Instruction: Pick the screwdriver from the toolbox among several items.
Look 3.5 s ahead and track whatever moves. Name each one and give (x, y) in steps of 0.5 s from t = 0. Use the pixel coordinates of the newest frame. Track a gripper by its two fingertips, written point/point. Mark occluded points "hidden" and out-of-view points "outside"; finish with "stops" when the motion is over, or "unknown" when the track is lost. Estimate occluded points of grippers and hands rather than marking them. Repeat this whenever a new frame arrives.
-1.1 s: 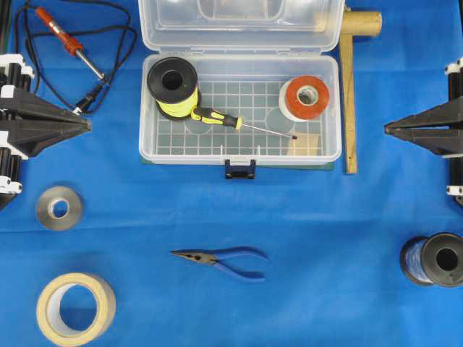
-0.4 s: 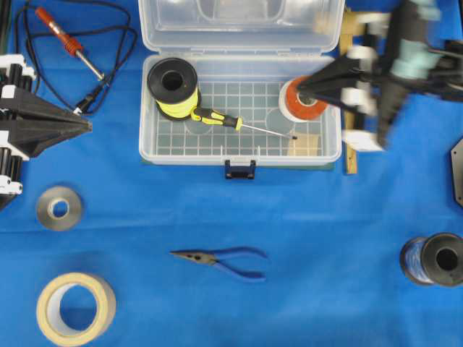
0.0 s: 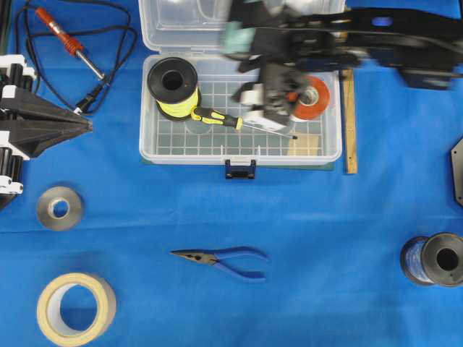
yellow and black screwdriver: (240, 124) (240, 124) (241, 121) (244, 166) (247, 211) (244, 222) (240, 225) (236, 227)
right gripper: (238, 69)/(233, 98) (218, 105)/(213, 127) (216, 111)/(213, 124) (220, 155)/(217, 169) (223, 201)/(221, 215) (224, 210)/(223, 227) (225, 210)/(223, 230) (225, 210)/(224, 233)

